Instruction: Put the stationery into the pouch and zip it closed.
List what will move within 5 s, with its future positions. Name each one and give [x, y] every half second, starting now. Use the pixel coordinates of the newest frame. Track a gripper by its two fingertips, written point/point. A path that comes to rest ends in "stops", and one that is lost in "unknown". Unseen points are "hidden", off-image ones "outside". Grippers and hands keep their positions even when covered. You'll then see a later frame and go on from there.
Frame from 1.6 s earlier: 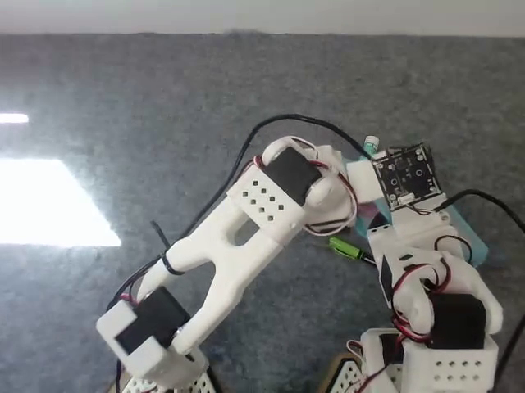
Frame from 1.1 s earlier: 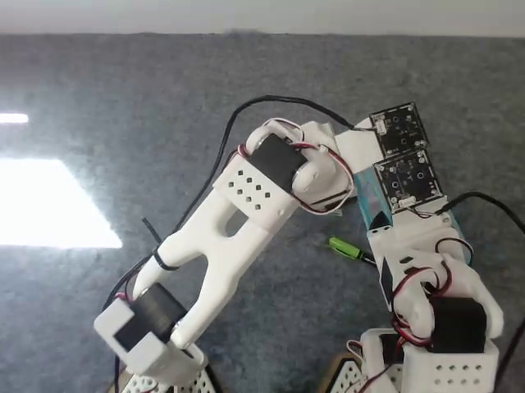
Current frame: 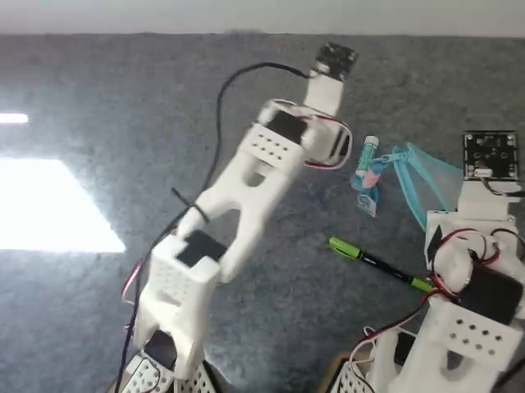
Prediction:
blue mesh zipper pouch: [450, 210] [450, 210] [450, 211] [450, 211] [450, 211] [450, 211] [450, 211] [441, 214] [431, 217] stops
green and white glue stick: [367, 156] hidden hidden hidden hidden hidden hidden hidden [285, 201] stops
left gripper: [345, 168]/[326, 160] [355, 171]/[336, 163] [365, 174]/[346, 166] [373, 176]/[354, 168] [372, 179]/[356, 170] [357, 191]/[342, 183] [322, 207]/[308, 199] [300, 206]/[285, 195] [283, 201]/[266, 186] [277, 214]/[263, 193] [274, 226]/[265, 202]
right gripper: [439, 224]/[446, 224] [438, 226]/[445, 226] [437, 227]/[444, 227] [436, 228]/[444, 228] [436, 228]/[444, 228] [436, 228]/[444, 228] [436, 228]/[444, 228] [427, 225]/[434, 224] [414, 221]/[422, 220] [410, 221]/[417, 219] [408, 222]/[415, 220]

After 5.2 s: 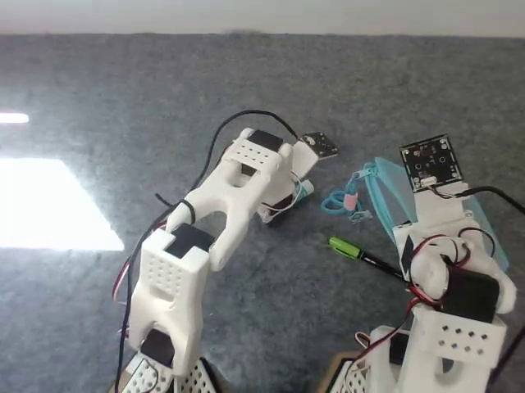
blue mesh zipper pouch: [431, 221] [431, 219] [408, 228] [405, 225] [404, 226] [394, 228] [394, 229] [399, 227] [398, 228] [406, 231] [417, 235]
green and white glue stick: [286, 202] [294, 168] hidden hidden hidden hidden hidden [307, 243] hidden hidden hidden
left gripper: [274, 221]/[267, 204] [277, 188]/[268, 173] [304, 231]/[295, 215] [325, 240]/[317, 225] [326, 238]/[318, 223] [314, 229]/[307, 214] [309, 228]/[302, 212] [297, 251]/[291, 235] [307, 264]/[302, 248] [322, 258]/[318, 243] [338, 248]/[333, 233]
right gripper: [408, 222]/[415, 220] [409, 222]/[417, 220] [386, 233]/[393, 231] [385, 233]/[392, 230] [386, 233]/[393, 231] [389, 235]/[399, 229] [385, 233]/[395, 228] [379, 242]/[389, 233] [371, 247]/[380, 238] [364, 255]/[370, 246] [357, 263]/[360, 255]

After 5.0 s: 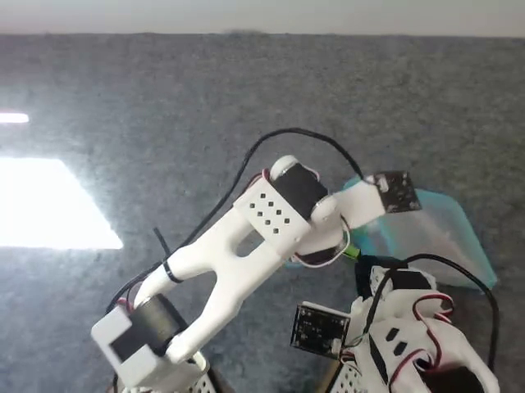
blue mesh zipper pouch: [417, 235] [420, 236] [424, 237] [422, 239] [422, 240] [425, 239] [425, 238] [425, 238] [425, 238] [426, 236] [428, 234]
green and white glue stick: hidden hidden [345, 248] hidden [345, 252] [350, 254] [351, 255] hidden hidden hidden [360, 243]
left gripper: [338, 248]/[333, 233] [336, 254]/[331, 239] [334, 259]/[330, 244] [338, 269]/[334, 254] [329, 266]/[330, 246] [358, 252]/[354, 225] [288, 166]/[268, 152] [241, 148]/[218, 141] [207, 152]/[183, 149] [203, 154]/[178, 152] [206, 156]/[181, 153]
right gripper: [357, 263]/[360, 255] [364, 264]/[369, 256] [370, 266]/[377, 258] [372, 269]/[378, 261] [365, 275]/[372, 269] [364, 275]/[370, 269] [366, 276]/[378, 268] [359, 272]/[378, 261] [350, 267]/[374, 252] [353, 262]/[376, 246] [359, 256]/[379, 240]

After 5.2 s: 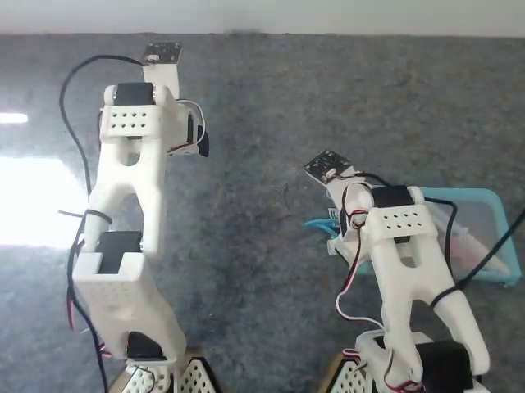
blue mesh zipper pouch: [429, 233] [431, 232] [437, 229] [439, 229] stops
green and white glue stick: [360, 243] [361, 241] hidden hidden [369, 240] [371, 246] [372, 249] stops
left gripper: [207, 156]/[182, 154] [207, 156]/[182, 154] [207, 156]/[182, 154] [207, 158]/[182, 155] [208, 161]/[183, 157] [215, 170]/[188, 164] [219, 175]/[192, 167] stops
right gripper: [362, 254]/[381, 238] [364, 254]/[375, 243] [368, 254]/[376, 247] [373, 255]/[380, 248] [377, 256]/[384, 249] [382, 257]/[390, 250] [367, 244]/[381, 232] [355, 230]/[372, 216] [357, 224]/[370, 212] [361, 221]/[369, 213] [367, 220]/[373, 213]

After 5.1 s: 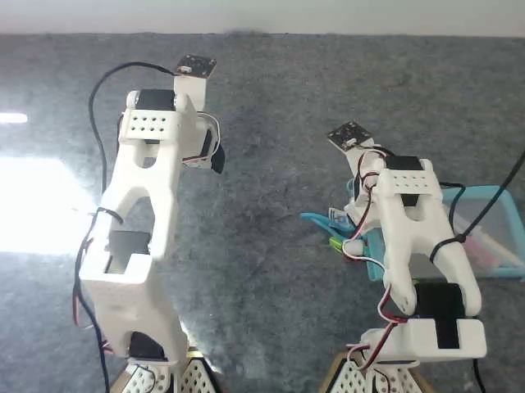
blue mesh zipper pouch: [442, 232] [444, 232] [443, 228] [440, 225] [439, 224] [441, 224] [444, 225] [445, 225] [445, 225] [450, 224] [454, 223]
green and white glue stick: [377, 248] [381, 247] [383, 238] [383, 232] [382, 232] [387, 233] [391, 234] [392, 234] [392, 234] [401, 238] [402, 238]
right gripper: [368, 219]/[375, 213] [372, 216]/[379, 210] [383, 197]/[393, 189] [379, 190]/[394, 179] [355, 205]/[372, 194] [355, 211]/[368, 202] [367, 210]/[375, 202] [369, 209]/[377, 202] [370, 206]/[377, 200] [377, 211]/[386, 205] [425, 224]/[440, 221]

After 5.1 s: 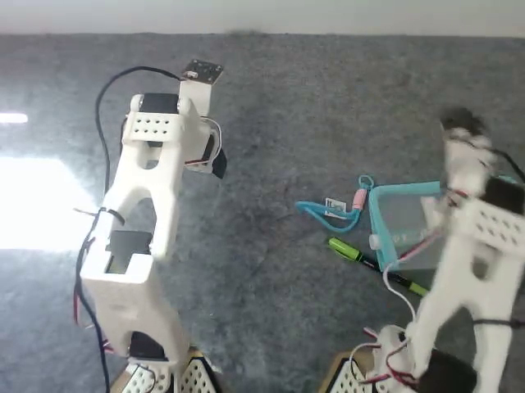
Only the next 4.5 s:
blue mesh zipper pouch: [454, 223] [461, 216] [483, 213] [497, 217] [494, 211] [492, 208] [492, 208] [492, 208] [491, 209] [489, 212]
green and white glue stick: [402, 237] [408, 230] [426, 232] [433, 247] [434, 241] [435, 239] [435, 239] [435, 239] [435, 239] [435, 245]
left gripper: [221, 179]/[195, 170] [221, 184]/[196, 174] [222, 182]/[196, 173] [222, 182]/[196, 173] [222, 183]/[196, 174] [222, 183]/[196, 174] [227, 186]/[201, 177] stops
right gripper: [437, 227]/[453, 224] [459, 246]/[476, 247] [476, 253]/[486, 255] [487, 260]/[496, 263] [468, 239]/[482, 240] [436, 193]/[456, 191] [424, 172]/[438, 158] [430, 177]/[434, 157] [438, 179]/[437, 164] [432, 180]/[430, 169]

